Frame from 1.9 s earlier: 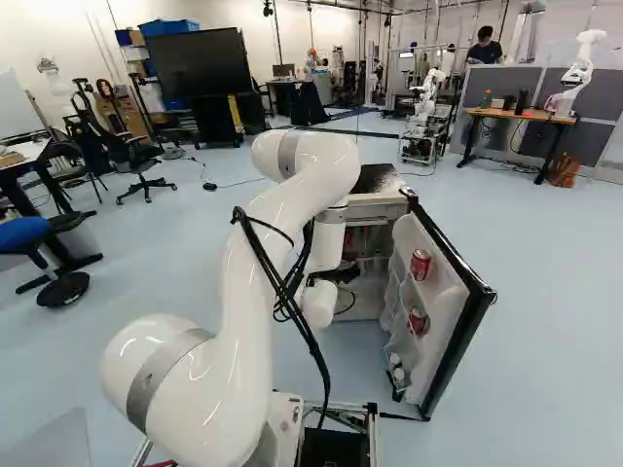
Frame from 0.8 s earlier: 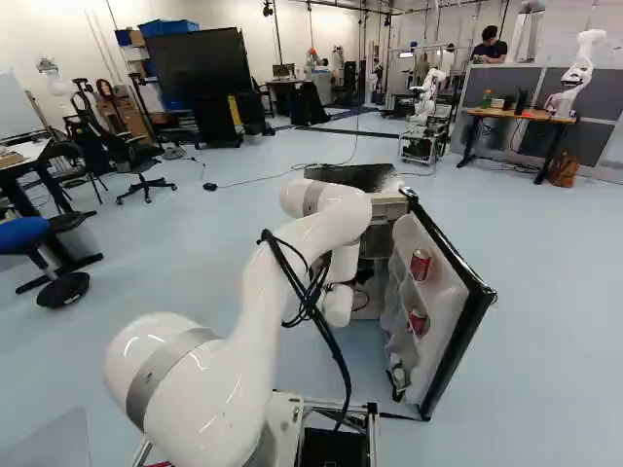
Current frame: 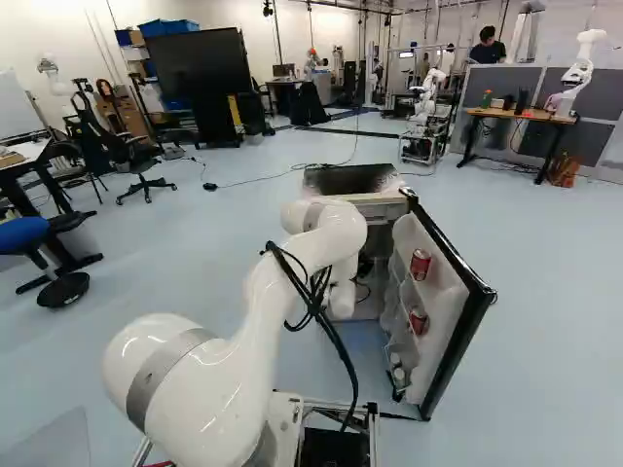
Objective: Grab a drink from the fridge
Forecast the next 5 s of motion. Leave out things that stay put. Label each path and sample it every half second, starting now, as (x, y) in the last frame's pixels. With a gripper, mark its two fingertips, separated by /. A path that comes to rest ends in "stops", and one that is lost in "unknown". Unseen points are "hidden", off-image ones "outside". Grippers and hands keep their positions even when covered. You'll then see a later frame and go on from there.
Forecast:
robot gripper: (326, 262)/(370, 264) (326, 258)/(369, 260) (326, 253)/(369, 254) (326, 248)/(368, 249) (327, 246)/(368, 247) (331, 244)/(364, 245) (338, 244)/(357, 245) stops

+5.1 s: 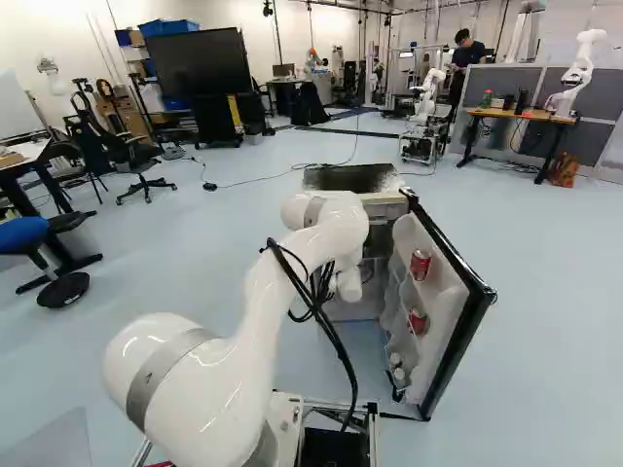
robot gripper: (340, 241)/(355, 242) (339, 245)/(355, 246) (338, 249)/(354, 250) (335, 251)/(352, 252) (331, 251)/(349, 252) (328, 253)/(346, 253) (326, 251)/(345, 252) (325, 245)/(344, 246) (324, 239)/(343, 240) (323, 232)/(342, 233) (321, 227)/(341, 228)

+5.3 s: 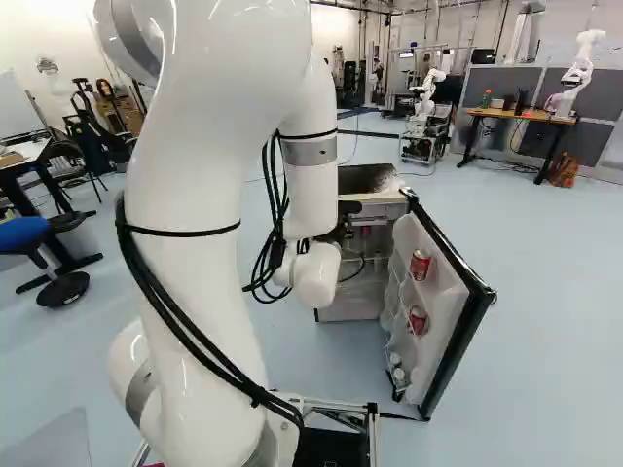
robot gripper: (320, 224)/(341, 225) (320, 214)/(341, 215) (323, 203)/(344, 204) (327, 193)/(348, 194) (329, 184)/(349, 185) (329, 180)/(349, 181) (328, 178)/(346, 179) (326, 176)/(344, 177) (322, 178)/(345, 179) (310, 176)/(355, 177) (304, 177)/(355, 178)

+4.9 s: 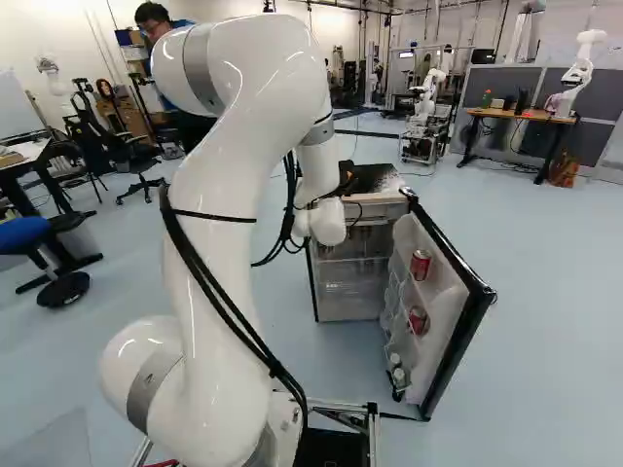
robot gripper: (305, 177)/(355, 178) (302, 176)/(355, 177) (309, 174)/(365, 175) (332, 170)/(390, 170) (349, 170)/(407, 171) (373, 176)/(432, 178) (395, 182)/(455, 188) (415, 188)/(477, 201) (429, 193)/(492, 211) (441, 201)/(501, 221) (449, 211)/(502, 234)

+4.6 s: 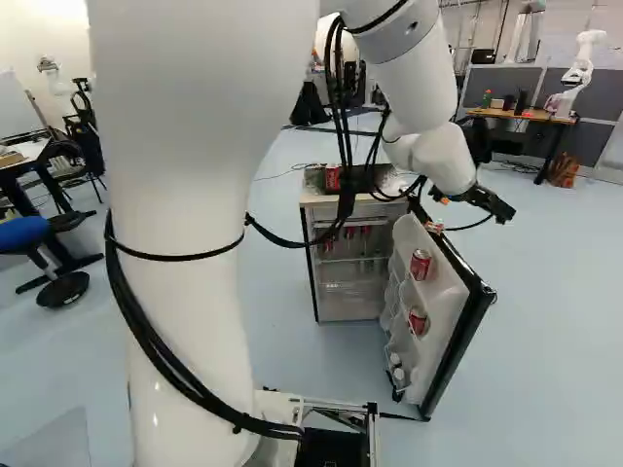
black mini fridge door: (435, 303) (435, 303) (435, 303) (435, 303) (435, 303) (427, 304) (405, 305) (384, 300) (375, 295) (368, 290) (365, 286)
robot gripper: (444, 202)/(502, 223) (450, 213)/(502, 237) (461, 218)/(511, 244) (466, 227)/(513, 255) (460, 240)/(506, 269) (451, 248)/(496, 280) (438, 254)/(485, 288) (424, 258)/(473, 292) (411, 262)/(460, 294) (397, 267)/(448, 295) (383, 269)/(435, 290)

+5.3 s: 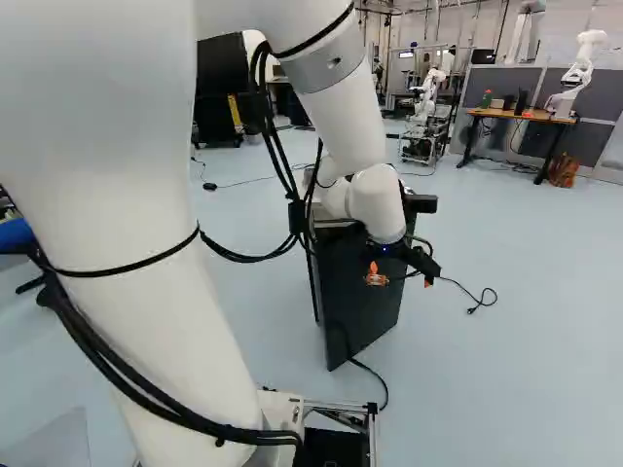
black mini fridge door: (364, 283) (364, 280) (363, 278) (363, 278) (363, 278) (363, 276) (362, 274) (361, 272) (360, 270) stops
robot gripper: (374, 270)/(426, 286) (357, 268)/(409, 276) (341, 267)/(392, 267) (325, 261)/(374, 256) (316, 256)/(361, 247) (315, 251)/(360, 243) (316, 248)/(360, 239) (317, 244)/(359, 234) (318, 240)/(359, 229) (319, 235)/(359, 224) (319, 233)/(359, 222)

